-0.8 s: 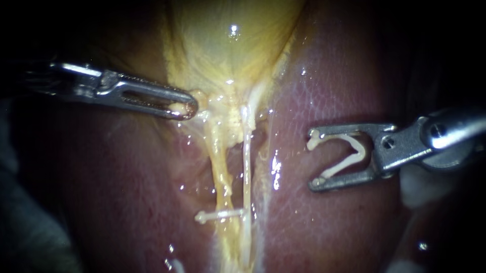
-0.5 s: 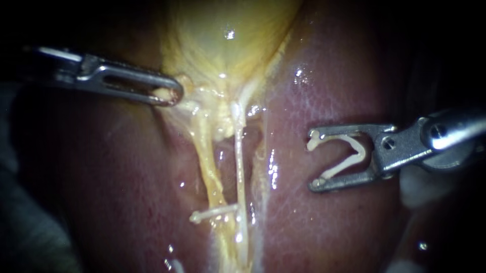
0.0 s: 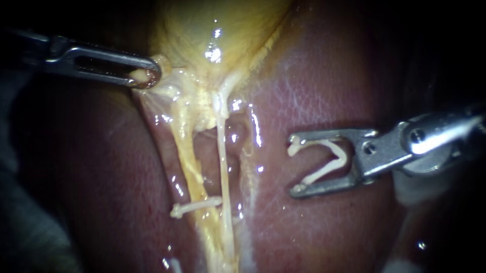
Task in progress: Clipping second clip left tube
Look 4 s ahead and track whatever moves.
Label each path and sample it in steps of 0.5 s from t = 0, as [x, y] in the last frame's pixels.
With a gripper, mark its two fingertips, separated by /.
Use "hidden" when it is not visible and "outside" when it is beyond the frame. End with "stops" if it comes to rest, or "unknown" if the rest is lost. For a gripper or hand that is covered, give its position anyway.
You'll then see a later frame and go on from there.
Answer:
white surgical clip: [318, 162] [261, 180] [238, 183] [228, 180] [208, 192] [194, 197] [191, 198] stops
right gripper: [289, 138]/[290, 193] [236, 158]/[235, 210] [215, 163]/[213, 209] [208, 162]/[204, 203] [186, 176]/[184, 216] [168, 182]/[169, 222] [164, 185]/[166, 223] [162, 192]/[163, 214] [160, 197]/[160, 207]

